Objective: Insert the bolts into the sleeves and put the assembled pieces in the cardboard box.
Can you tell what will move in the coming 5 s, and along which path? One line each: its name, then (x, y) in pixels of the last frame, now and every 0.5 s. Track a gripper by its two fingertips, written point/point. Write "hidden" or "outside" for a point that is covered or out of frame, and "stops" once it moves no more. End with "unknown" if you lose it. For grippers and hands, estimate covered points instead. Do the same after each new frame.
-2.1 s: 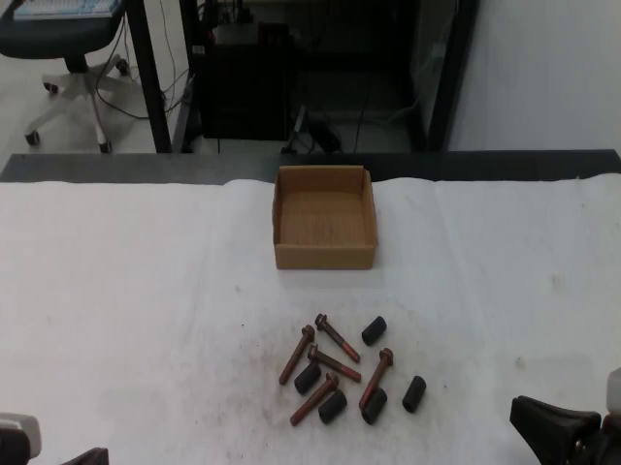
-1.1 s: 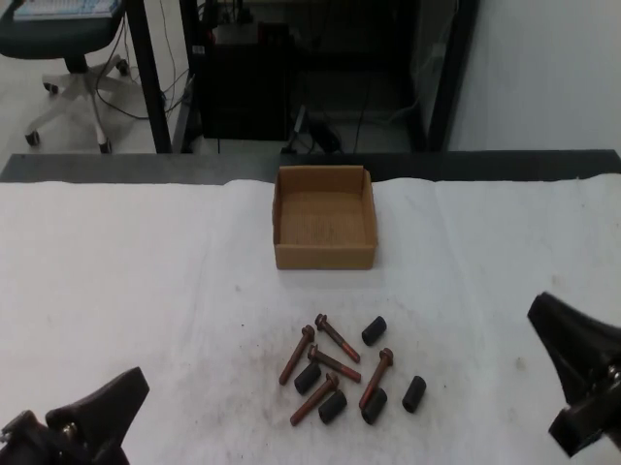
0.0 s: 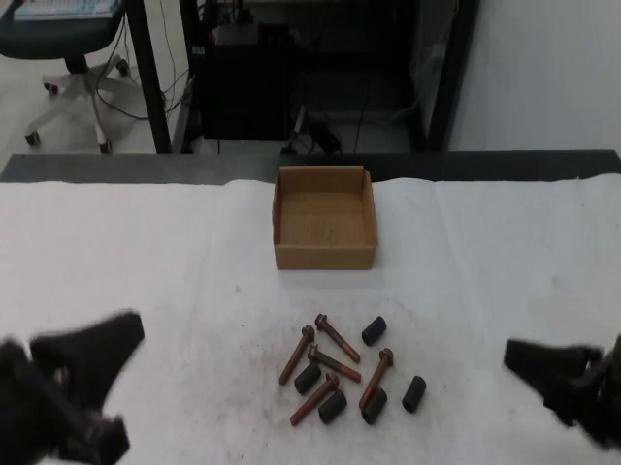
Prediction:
rusty bolt: (297, 355) (297, 355) (297, 355) (297, 355) (297, 355) (297, 355) (296, 354) (294, 352) (250, 204) (228, 246) (213, 345)
left gripper: (131, 312)/(140, 328) (256, 300)/(254, 316) (322, 308)/(333, 324) (295, 335)/(314, 347) (289, 337)/(310, 350) (289, 345)/(310, 357) (290, 343)/(308, 353) (295, 343)/(304, 350) (250, 189)/(258, 197) (232, 225)/(239, 234) (223, 317)/(229, 328)
right gripper: (512, 341)/(506, 357) (505, 316)/(506, 330) (510, 294)/(509, 308) (525, 282)/(524, 297) (525, 282)/(524, 297) (525, 282)/(524, 297) (525, 282)/(524, 298) (525, 284)/(524, 299) (494, 259)/(493, 275) (452, 273)/(459, 297) (410, 298)/(426, 331)

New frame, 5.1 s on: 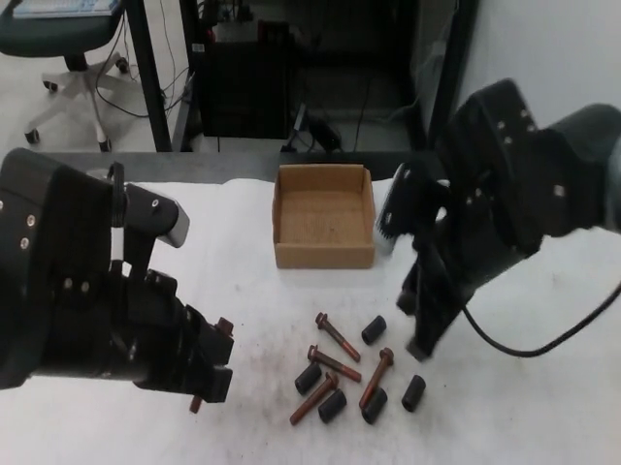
rusty bolt: (211, 365) (204, 351) (201, 343) (201, 343) (201, 343) (201, 343) (201, 343) (201, 343) (201, 343) (202, 339) (206, 328)
black sleeve: (414, 393) (414, 393) (414, 393) hidden hidden hidden hidden (401, 373) (397, 369) (395, 351) (399, 312)
left gripper: (221, 335)/(227, 347) (216, 324)/(221, 335) (213, 318)/(217, 329) (213, 319)/(217, 330) (213, 320)/(217, 330) (213, 319)/(217, 330) (213, 319)/(217, 329) (213, 319)/(217, 329) (213, 319)/(217, 329) (214, 314)/(218, 325) (216, 302)/(221, 313)
right gripper: (402, 303)/(419, 338) (401, 343)/(422, 377) (404, 366)/(427, 399) (408, 364)/(430, 393) (407, 364)/(429, 392) (407, 365)/(429, 392) (403, 363)/(423, 389) (396, 362)/(408, 385) (394, 363)/(403, 384) (394, 347)/(400, 367) (395, 308)/(401, 325)

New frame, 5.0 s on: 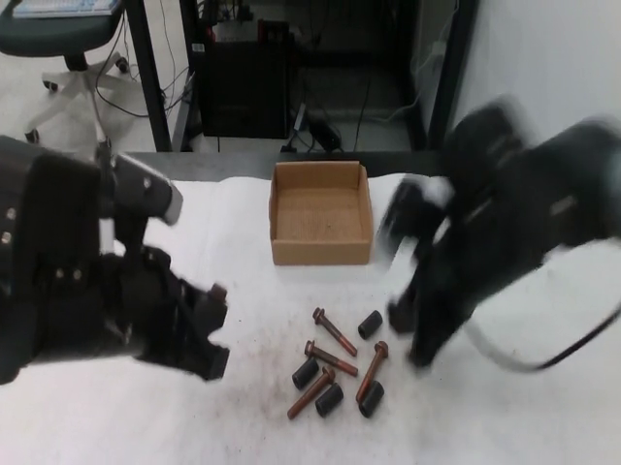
rusty bolt: (206, 328) (283, 179) (338, 123) (366, 163) (375, 187) (370, 181) (368, 166) (369, 165) (368, 165) (368, 165) (372, 173)
black sleeve: (399, 312) (397, 248) (370, 250) (361, 245) (350, 265) (350, 265) (364, 250) (359, 232) (360, 230) (362, 227) (367, 201)
left gripper: (216, 302)/(221, 313) (285, 149)/(290, 160) (336, 90)/(342, 101) (368, 132)/(374, 144) (379, 158)/(384, 171) (374, 154)/(379, 167) (374, 139)/(378, 152) (375, 138)/(380, 151) (374, 138)/(380, 151) (374, 138)/(379, 151) (377, 146)/(382, 159)
right gripper: (395, 308)/(401, 325) (394, 247)/(392, 265) (367, 249)/(363, 267) (357, 244)/(353, 263) (347, 264)/(343, 284) (347, 264)/(343, 283) (361, 249)/(357, 267) (356, 232)/(350, 250) (357, 229)/(351, 247) (358, 226)/(352, 244) (364, 198)/(356, 215)

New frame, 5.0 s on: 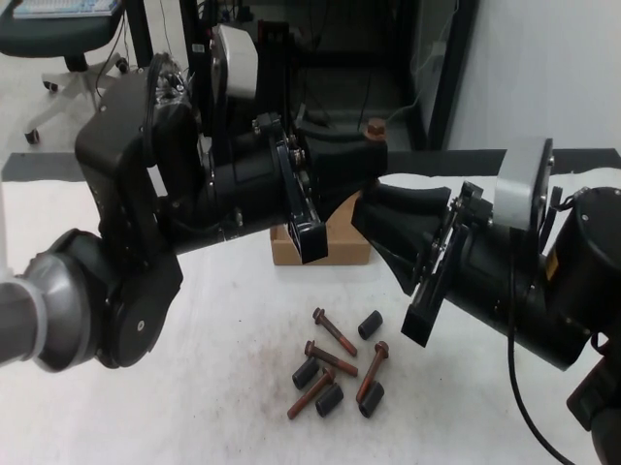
rusty bolt: (372, 173) (371, 175) (372, 176) (369, 200) (367, 223) (365, 217) (371, 175) (366, 139) (339, 177) (316, 209) (302, 222)
black sleeve: (367, 201) (368, 197) (368, 197) (367, 207) (366, 217) (365, 205) (371, 163) (364, 129) (338, 169) (315, 202) (301, 217)
left gripper: (377, 146)/(382, 159) (376, 148)/(382, 162) (368, 143)/(386, 165) (339, 98)/(363, 119) (310, 53)/(339, 74) (284, 34)/(308, 55) (239, 145)/(246, 168) (197, 302)/(192, 326) stops
right gripper: (364, 198)/(356, 215) (366, 193)/(357, 210) (366, 194)/(357, 211) (364, 203)/(356, 220) (362, 212)/(355, 230) (360, 199)/(353, 216) (367, 156)/(361, 170) (364, 125)/(358, 136) (340, 165)/(333, 175) (340, 170)/(318, 177) (342, 181)/(327, 203)

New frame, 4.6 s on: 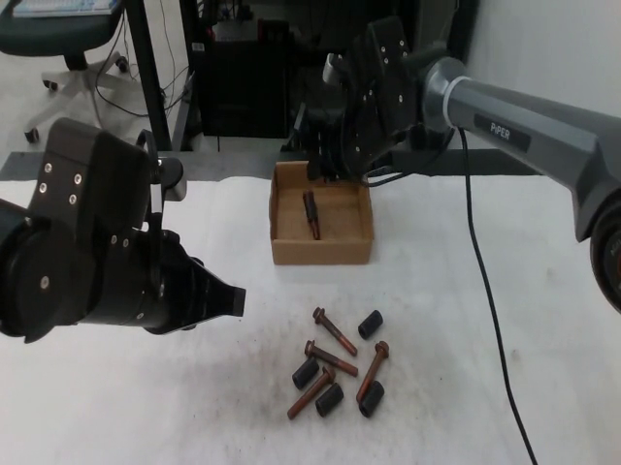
rusty bolt: (311, 215) (300, 223) stops
black sleeve: (310, 207) (298, 219) (296, 222) (296, 222) (296, 222) (296, 222) hidden (296, 222) stops
right gripper: (342, 169)/(315, 175) (342, 185)/(330, 210) (344, 231)/(328, 256) (344, 277)/(323, 298) (344, 294)/(323, 312) (343, 310)/(322, 327) (348, 311)/(326, 327) (348, 315)/(327, 333) stops

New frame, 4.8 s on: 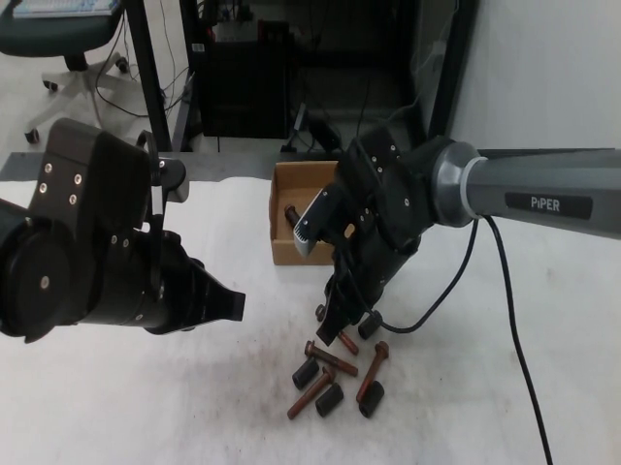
rusty bolt: (337, 329) (337, 329) (337, 329) (335, 330) (337, 322) (341, 281) (364, 148) (400, 41) (479, 51) (530, 69) (538, 84)
left gripper: (196, 305)/(191, 328) (196, 305)/(191, 328) (196, 305)/(191, 328) (196, 305)/(191, 328) (196, 306)/(191, 329) (196, 306)/(191, 329) (198, 310)/(193, 333) (223, 314)/(221, 336) (299, 280)/(313, 295) (350, 277)/(374, 287) (366, 304)/(389, 312)
right gripper: (352, 317)/(330, 333) (350, 313)/(328, 330) (347, 310)/(327, 326) (344, 314)/(323, 327) (341, 312)/(328, 321) (343, 268)/(331, 277) (365, 127)/(355, 137) (400, 11)/(393, 24) (478, 19)/(471, 32) (527, 35)/(521, 49) (533, 49)/(527, 64)

